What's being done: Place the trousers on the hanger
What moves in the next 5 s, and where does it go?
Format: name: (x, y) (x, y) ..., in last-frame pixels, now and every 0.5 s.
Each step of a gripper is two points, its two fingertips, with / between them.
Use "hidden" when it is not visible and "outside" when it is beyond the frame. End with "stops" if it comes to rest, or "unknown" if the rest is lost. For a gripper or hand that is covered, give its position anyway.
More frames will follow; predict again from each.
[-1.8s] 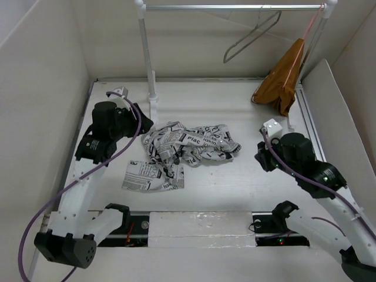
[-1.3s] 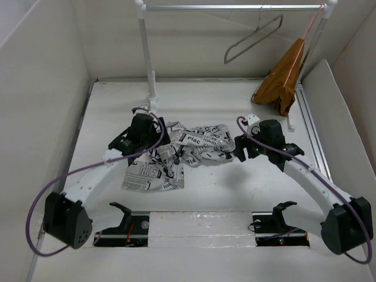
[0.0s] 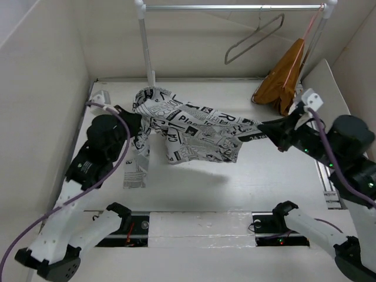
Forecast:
newspaper-print trousers: (185, 129) (192, 148) (207, 157) (207, 157) (210, 155) (205, 149) (197, 145) (194, 145) (192, 143) (209, 149) (222, 153)
robot's left gripper: (136, 115)/(138, 114) (136, 118)/(142, 116) (136, 138)/(157, 133) (151, 184)/(169, 180) (162, 189)/(164, 189) (90, 86)/(109, 71) (122, 147)/(138, 136) (147, 140)/(158, 133) (132, 124)/(133, 123) (131, 146)/(135, 144) (138, 142)/(156, 136)
robot's right gripper: (261, 121)/(261, 121) (263, 118)/(263, 118) (246, 130)/(247, 130) (233, 169)/(238, 165) (234, 162)/(239, 158) (234, 169)/(242, 163) (242, 163)/(250, 161) (244, 164)/(257, 163) (259, 156)/(265, 158) (280, 153)/(280, 153) (290, 141)/(292, 142)

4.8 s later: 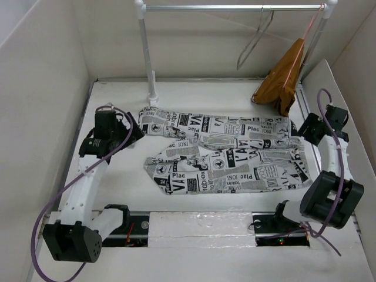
newspaper-print trousers: (222, 153) (222, 153) (222, 153) (220, 153) (214, 153) (209, 153) (210, 155) (210, 155) (211, 154) (215, 150) (214, 150)
robot's left gripper: (125, 144)/(144, 133) (185, 143)/(204, 150) (193, 149)/(199, 152) (172, 138)/(174, 138) (103, 140)/(105, 139) (65, 167)/(78, 142) (87, 167)/(99, 145) (127, 175)/(138, 159) (139, 167)/(141, 163) (164, 144)/(168, 140) (118, 149)/(129, 133)
robot's right gripper: (298, 134)/(310, 140) (264, 159)/(266, 159) (255, 165)/(258, 164) (249, 168)/(252, 167) (238, 170)/(241, 168) (233, 174)/(236, 171) (226, 171)/(226, 171) (220, 170)/(223, 166) (219, 169)/(221, 167) (222, 169)/(223, 167) (221, 170)/(224, 167)

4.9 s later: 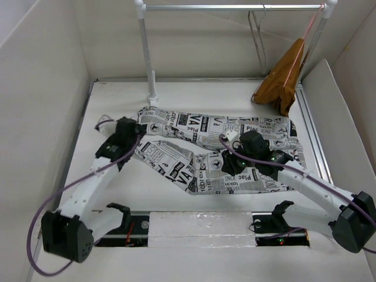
newspaper-print trousers: (214, 150) (214, 150) (214, 151) (211, 154) (210, 155) (210, 155) (210, 155) (206, 153) stops
robot's left gripper: (128, 147)/(140, 131) (122, 152)/(130, 139) (123, 138)/(124, 137) (115, 169)/(117, 163) (106, 155)/(112, 143) (132, 140)/(141, 133) (132, 139)/(133, 139) (97, 88)/(103, 84) (105, 132)/(111, 127) (132, 164)/(145, 153) (142, 159)/(143, 158)
robot's right gripper: (221, 169)/(224, 166) (221, 171)/(224, 168) (223, 171)/(225, 168) (224, 173)/(226, 170) (227, 171)/(227, 171) (222, 171)/(225, 168) (222, 162)/(225, 159) (224, 155)/(228, 152) (221, 158)/(221, 158) (218, 165)/(221, 162) (216, 175)/(219, 172)

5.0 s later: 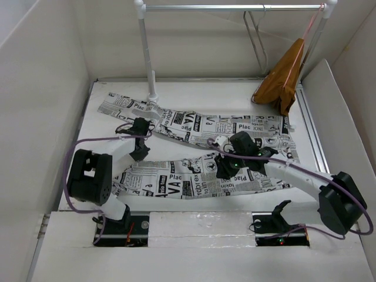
newspaper-print trousers: (204, 152) (204, 152) (204, 152) (205, 149) (206, 145) (206, 145) (206, 145) (206, 145) (206, 145) (206, 147) (204, 148)
robot's left gripper: (141, 159)/(142, 158) (142, 136)/(146, 133) (135, 166)/(144, 155) (144, 152)/(145, 151) (138, 144)/(153, 130) (106, 157)/(109, 144) (109, 144)/(111, 136) (111, 148)/(113, 139) (111, 144)/(111, 143) (94, 130)/(94, 129) (113, 138)/(114, 137)
robot's right gripper: (216, 176)/(219, 173) (217, 176)/(221, 172) (218, 174)/(221, 170) (219, 175)/(222, 170) (219, 175)/(222, 170) (219, 174)/(220, 174) (219, 175)/(219, 174) (219, 175)/(219, 174) (222, 168)/(225, 164) (249, 169)/(256, 168) (287, 170)/(293, 173)

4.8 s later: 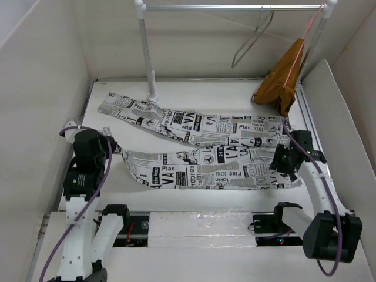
newspaper-print trousers: (204, 148) (204, 148) (205, 145) (205, 142) (207, 132) (207, 125) (201, 122) (201, 126) (201, 126) (208, 132) (214, 139)
robot's left gripper: (110, 138)/(111, 137) (119, 138)/(120, 137) (117, 136)/(118, 135) (106, 120)/(107, 119) (100, 94)/(102, 93) (100, 93)/(101, 93) (76, 93)/(77, 92) (96, 100)/(97, 100) (97, 93)/(100, 91) (115, 93)/(123, 88) (124, 116)/(132, 111)
robot's right gripper: (271, 168)/(278, 170) (296, 178)/(302, 184) (290, 183)/(290, 183) (305, 147)/(305, 147) (296, 122)/(296, 122) (288, 112)/(288, 112) (289, 114)/(289, 114) (288, 105)/(288, 105) (284, 116)/(292, 121) (282, 141)/(290, 147) (299, 156)/(299, 156)

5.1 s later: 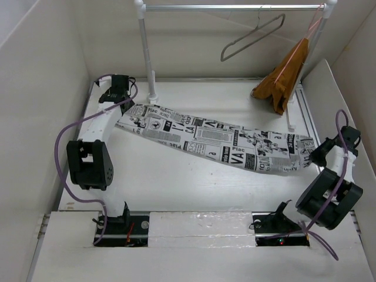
robot's left gripper: (118, 112)/(126, 106) (107, 116)/(113, 111) (111, 111)/(117, 106) (109, 117)/(115, 112) (112, 113)/(114, 112) (109, 120)/(116, 115) (110, 111)/(114, 108) (111, 119)/(113, 117) (107, 120)/(108, 119) (96, 118)/(97, 117) (116, 103)/(117, 102)
robot's right gripper: (310, 158)/(311, 160) (287, 139)/(287, 139) (287, 145)/(287, 145) (305, 136)/(317, 141) (260, 125)/(271, 126) (241, 134)/(251, 133) (234, 138)/(244, 136) (235, 138)/(245, 136) (234, 142)/(243, 139) (232, 151)/(241, 148) (236, 136)/(245, 134)

